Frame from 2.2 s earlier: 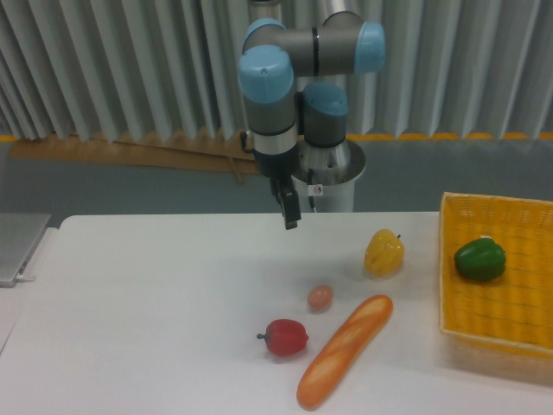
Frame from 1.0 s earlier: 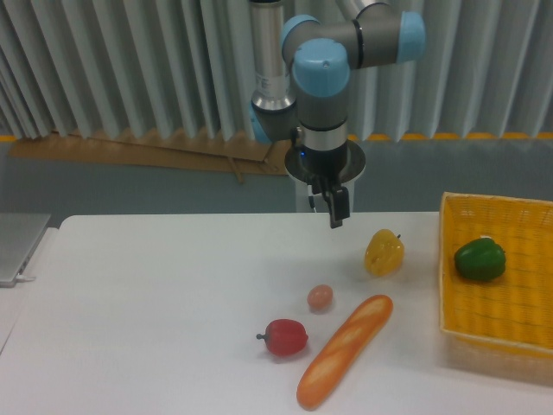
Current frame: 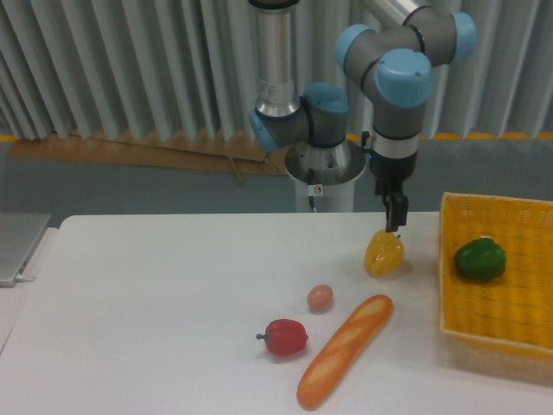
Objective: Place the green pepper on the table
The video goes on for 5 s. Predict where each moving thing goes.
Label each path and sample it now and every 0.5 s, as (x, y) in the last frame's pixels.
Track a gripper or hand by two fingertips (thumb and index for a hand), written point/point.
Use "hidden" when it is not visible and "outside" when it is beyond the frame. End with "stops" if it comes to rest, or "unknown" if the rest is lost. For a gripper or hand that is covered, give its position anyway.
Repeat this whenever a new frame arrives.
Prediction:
gripper: (390, 228)/(380, 194) (424, 242)/(415, 208) (457, 249)/(448, 215) (488, 245)/(469, 212) (505, 258)/(473, 229) (486, 266)/(462, 233) (488, 262)/(464, 230) (493, 267)/(470, 235) (494, 273)/(470, 240) (487, 269)/(476, 253) (482, 261)/(470, 245)

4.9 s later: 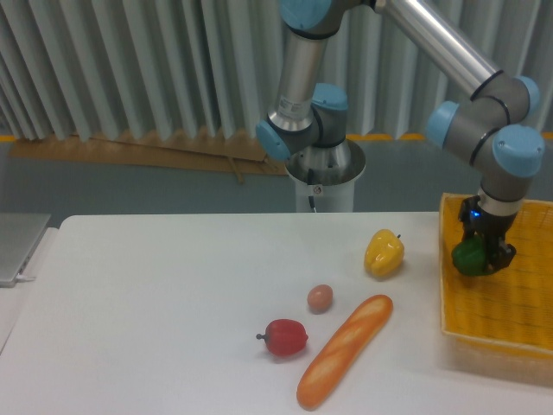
green pepper: (473, 257) (434, 241) (380, 236) (320, 254) (271, 252) (249, 254) (244, 265) (249, 273) (254, 277) stops
gripper: (483, 265)/(472, 248) (458, 244)/(447, 229) (385, 236)/(373, 221) (323, 270)/(309, 255) (273, 255)/(264, 239) (243, 255)/(235, 238) (248, 274)/(240, 257) (254, 281)/(244, 262) (260, 287)/(245, 259) (260, 289)/(242, 257) (280, 295)/(270, 260)

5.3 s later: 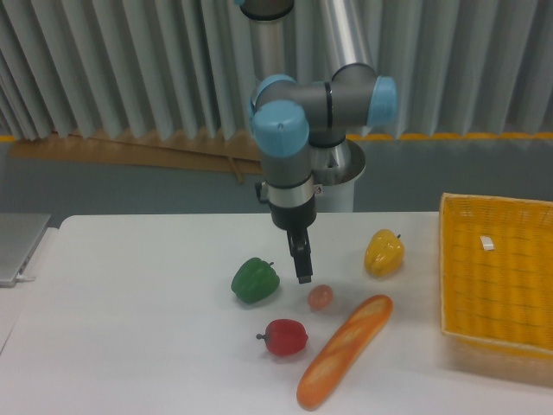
green pepper: (255, 280) (255, 280) (255, 280) (255, 280) (255, 280) (255, 280) (255, 280) (255, 280) (257, 275) (305, 261) (335, 252)
yellow pepper: (384, 253) (384, 253) (384, 255) (397, 270) (436, 306) (434, 306) (437, 305) (439, 308) stops
red pepper: (285, 337) (285, 337) (285, 337) (285, 337) (285, 337) (285, 337) (285, 337) (290, 325) (327, 291) (332, 287) (332, 287)
baguette: (344, 351) (344, 351) (344, 351) (344, 352) (350, 343) (372, 295) stops
brown egg: (320, 297) (320, 297) (320, 297) (320, 297) (320, 297) (331, 303) (381, 326) (405, 337) (404, 336) (399, 339) (395, 341)
yellow basket: (497, 279) (497, 280) (503, 286) stops
human hand: outside outside (452, 220)/(430, 224) (403, 276)/(370, 286) (381, 318)/(355, 333) (359, 292)/(338, 303) (402, 320)/(384, 337) (331, 324)/(314, 335) (283, 280)/(260, 283) (363, 215)/(339, 218) (415, 178)/(391, 181)
gripper: (311, 281)/(305, 246) (309, 251)/(301, 216) (318, 224)/(308, 193) (317, 218)/(307, 187) (326, 220)/(315, 189) (320, 225)/(309, 193) stops

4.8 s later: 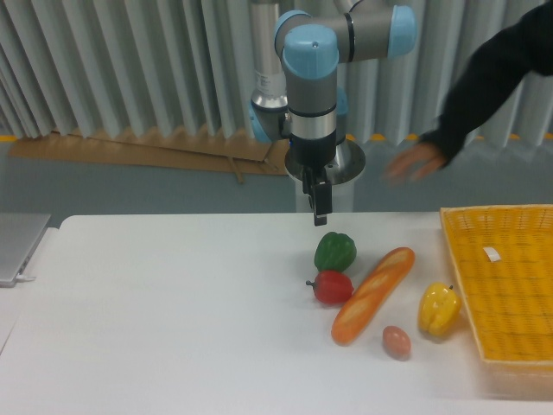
brown egg: (397, 342) (393, 340) (396, 337) (400, 334) stops
gripper: (320, 224)/(309, 194) (320, 226)/(310, 196) (320, 227)/(309, 197) (320, 229)/(310, 198) (316, 234)/(307, 206) (319, 242)/(309, 212) (316, 241)/(307, 211) (317, 238)/(307, 208) (300, 240)/(294, 210) stops

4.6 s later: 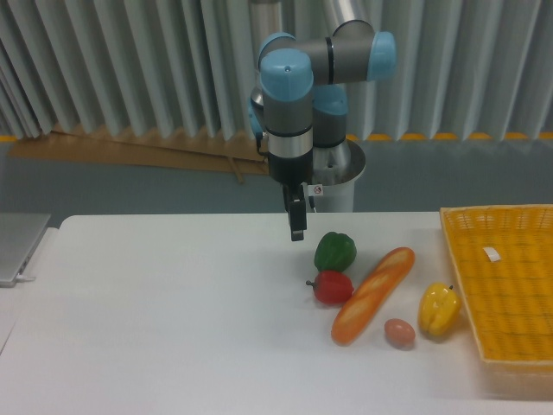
gripper: (298, 240)/(291, 210) (298, 239)/(291, 210) (300, 239)/(292, 210) (301, 238)/(294, 209) (302, 239)/(294, 209) (310, 241)/(301, 211) (311, 240)/(302, 210) (336, 238)/(324, 208) (335, 238)/(311, 213) (347, 236)/(316, 214) (350, 238)/(319, 215)

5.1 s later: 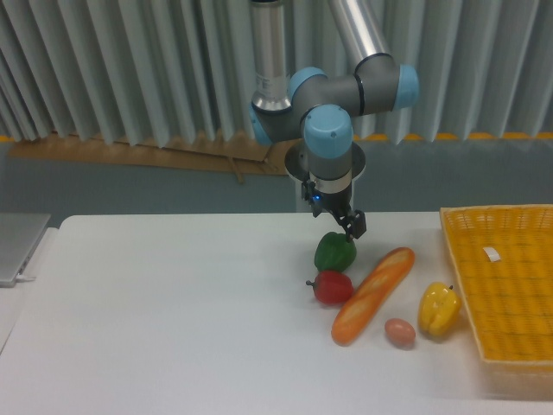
gripper: (350, 238)/(319, 216) (352, 247)/(321, 223) (353, 249)/(323, 226) (354, 249)/(324, 225) (352, 249)/(322, 225) (345, 250)/(316, 225) stops

